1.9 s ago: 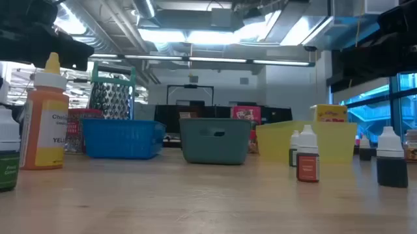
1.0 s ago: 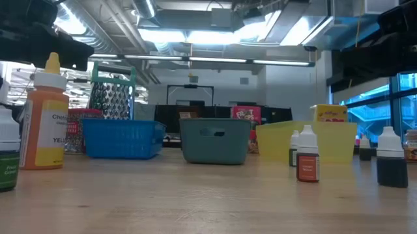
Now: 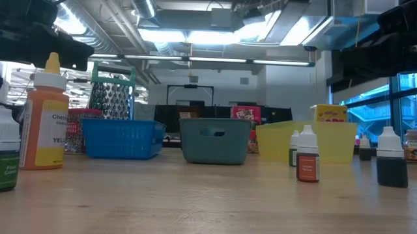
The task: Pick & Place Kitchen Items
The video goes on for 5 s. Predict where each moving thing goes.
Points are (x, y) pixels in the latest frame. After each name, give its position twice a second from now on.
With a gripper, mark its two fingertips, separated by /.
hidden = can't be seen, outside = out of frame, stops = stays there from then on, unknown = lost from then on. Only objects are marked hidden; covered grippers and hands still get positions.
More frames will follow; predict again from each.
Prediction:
robot's left gripper: (92, 53)/(91, 52) (92, 53)/(91, 53) (92, 53)/(91, 52) (93, 42)/(92, 42) (93, 38)/(93, 37) (93, 27)/(93, 26) (98, 26)/(91, 20) (111, 26)/(104, 19) outside (110, 7)/outside (103, 17)/(95, 9)
robot's right gripper: (338, 56)/(338, 56) (338, 56)/(338, 56) (338, 56)/(338, 56) (337, 54)/(337, 54) (339, 26)/(339, 26) (336, 24)/(334, 25) (328, 21)/(320, 29) (325, 11)/(317, 19) outside/(322, 5) (297, 2)/(290, 13) (307, 9)/(296, 24)

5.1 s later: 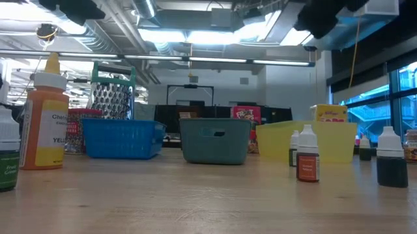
small dark dropper bottle with white cap: (295, 148) (295, 148) (295, 148) (295, 148) (295, 148) (295, 148) (295, 148) (295, 148) (295, 148) (292, 142) (276, 97)
robot's left gripper: (103, 17)/(95, 9) (101, 16)/(91, 8) (101, 19)/(91, 12) (100, 20)/(90, 13) stops
robot's right gripper: (304, 21)/(294, 33) (297, 70)/(290, 77) (301, 113)/(292, 114) (301, 134)/(293, 132) (298, 143)/(291, 140) (295, 143)/(289, 140) (294, 143)/(288, 140) (296, 154)/(290, 150) (294, 153)/(289, 150) (291, 148)/(287, 147) (275, 95)/(273, 95)

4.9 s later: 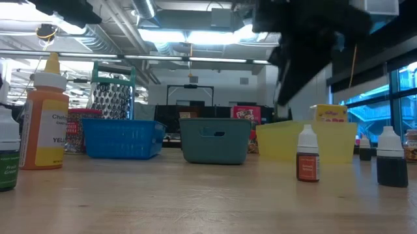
small dark dropper bottle with white cap: (283, 101) (231, 68) (224, 89) (217, 110) (211, 127) hidden hidden hidden hidden hidden hidden
robot's left gripper: (99, 23)/(89, 16) (99, 23)/(89, 16) (99, 23)/(89, 17) (99, 23)/(89, 17) (99, 23)/(89, 17) (99, 23)/(89, 17) (99, 23)/(89, 17) (99, 23)/(89, 16) (100, 30)/(90, 24) stops
robot's right gripper: (278, 102)/(275, 102) (225, 68)/(226, 70) (208, 106)/(209, 107) (204, 124)/(206, 124) (210, 127)/(211, 127) (226, 134)/(227, 133) (227, 134)/(228, 133) (225, 145)/(227, 144) stops

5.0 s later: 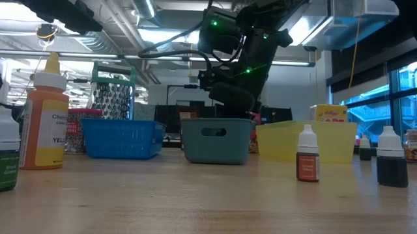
robot's right gripper: (222, 146)/(226, 144) (218, 132)/(224, 131) (206, 98)/(210, 99) (237, 65)/(238, 67) (279, 68)/(278, 67) (236, 53)/(238, 60) (220, 42)/(225, 57) (190, 20)/(200, 43) outside/(174, 21) outside/(172, 19) (267, 66)/(269, 69)

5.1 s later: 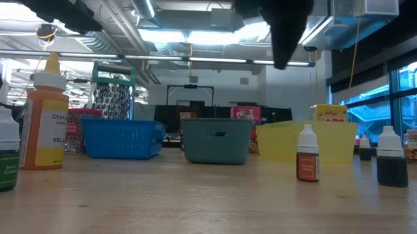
robot's right gripper: (279, 68)/(283, 70) (315, 63)/(304, 68) (315, 15)/(310, 27) outside/(321, 20) outside/(308, 22) (326, 41)/(337, 47) (345, 52)/(350, 58) (368, 48)/(381, 59) (372, 79)/(383, 88) (354, 75)/(362, 85) (357, 93)/(366, 97)

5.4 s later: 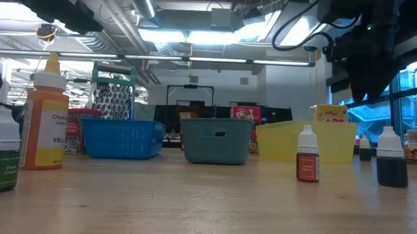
robot's right gripper: (356, 104)/(370, 105) (362, 116)/(375, 114) (361, 126)/(373, 123) (354, 126)/(369, 124) (353, 126)/(370, 125) (355, 136)/(373, 133) (355, 142)/(374, 138) (356, 142)/(373, 138) (361, 150)/(376, 146) (354, 150)/(369, 146) (356, 149)/(368, 147)

